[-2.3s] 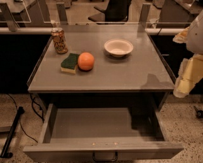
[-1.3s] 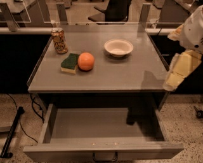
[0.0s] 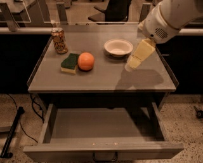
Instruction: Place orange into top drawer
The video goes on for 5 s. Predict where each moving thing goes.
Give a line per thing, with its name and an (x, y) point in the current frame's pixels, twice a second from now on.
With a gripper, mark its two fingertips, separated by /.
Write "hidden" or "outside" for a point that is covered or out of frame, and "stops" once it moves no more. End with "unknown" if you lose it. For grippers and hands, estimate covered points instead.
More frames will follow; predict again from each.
orange: (86, 61) (86, 61) (86, 61) (86, 61) (86, 61) (86, 61) (86, 61) (86, 61) (86, 60) (89, 57) (95, 59)
robot gripper with yellow fingers: (128, 69)/(139, 28) (113, 67)/(126, 28) (105, 67)/(119, 31) (94, 69)/(108, 37) (84, 71)/(98, 43) (82, 71)/(93, 47) (81, 71)/(90, 50) (80, 71)/(88, 54) (81, 69)/(89, 54) (84, 67)/(92, 50) (90, 69)/(97, 50)

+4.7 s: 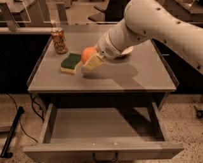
orange: (90, 56) (94, 59) (93, 60) (95, 64) (96, 73) (96, 74) (98, 89) (103, 108) (103, 118) (102, 121) (101, 121)
robot gripper with yellow fingers: (85, 66)/(93, 49) (90, 70)/(97, 50) (88, 72)/(96, 51) (90, 77)/(98, 54) (90, 89)/(98, 61) (89, 90)/(98, 62) (91, 104)/(98, 76) (97, 122)/(103, 95) (97, 131)/(103, 106) (97, 134)/(101, 109) (97, 134)/(99, 110)

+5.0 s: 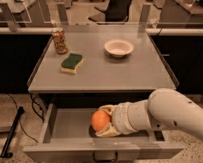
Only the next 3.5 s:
orange: (101, 121) (104, 117) (106, 116) (106, 115) (105, 116) (104, 117) (104, 117) (103, 119)
robot gripper with yellow fingers: (97, 134)/(99, 110) (100, 130)/(102, 107) (102, 127)/(104, 106) (103, 126)/(104, 106) (101, 126)/(103, 108) (100, 127)/(102, 108) (100, 127)/(102, 108) (101, 136)/(106, 101)

